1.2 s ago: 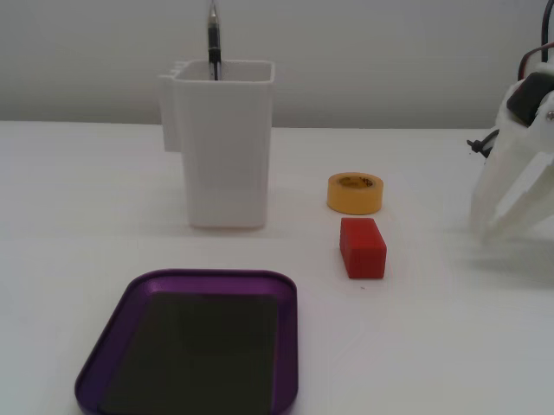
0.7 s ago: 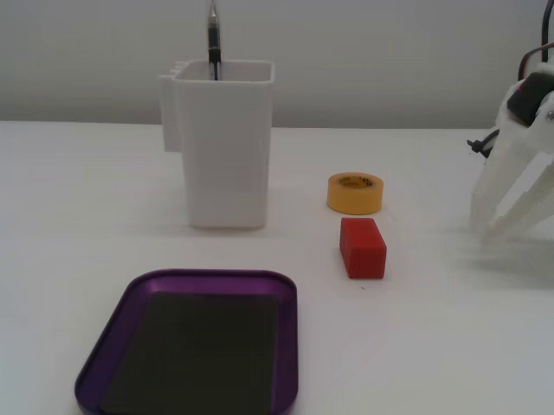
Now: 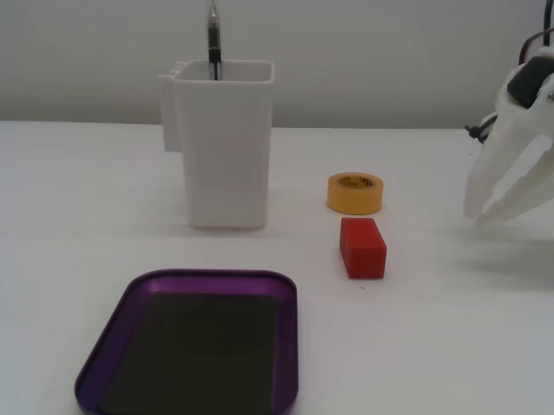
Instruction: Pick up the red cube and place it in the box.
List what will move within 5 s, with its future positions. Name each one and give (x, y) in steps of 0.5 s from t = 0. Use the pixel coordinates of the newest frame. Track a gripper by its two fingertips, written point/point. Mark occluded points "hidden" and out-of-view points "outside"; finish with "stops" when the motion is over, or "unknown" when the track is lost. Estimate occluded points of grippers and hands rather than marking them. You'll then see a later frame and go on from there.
red block: (363, 248) (363, 248) (363, 248) (366, 249) (383, 255) (401, 261) (339, 122) (289, 81) (257, 190) (225, 298) (219, 320)
gripper: (471, 202)/(471, 202) (454, 165)/(454, 165) (379, 192)/(342, 186) (359, 223)/(316, 215) (375, 251)/(332, 244) (385, 264)/(374, 263) (372, 86)/(364, 76) (227, 162)/(215, 151) (202, 266)/(190, 261) (224, 293)/(204, 288) (232, 216)/(204, 207)

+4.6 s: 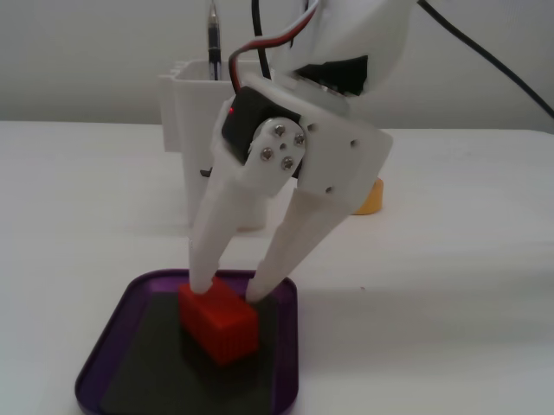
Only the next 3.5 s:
gripper: (227, 292)/(206, 287) (231, 150)/(191, 130) (408, 44)/(364, 22) (466, 111)/(432, 91) (471, 166)/(447, 140) (488, 242)/(460, 225) (495, 248)/(494, 248) (495, 248)/(495, 248)

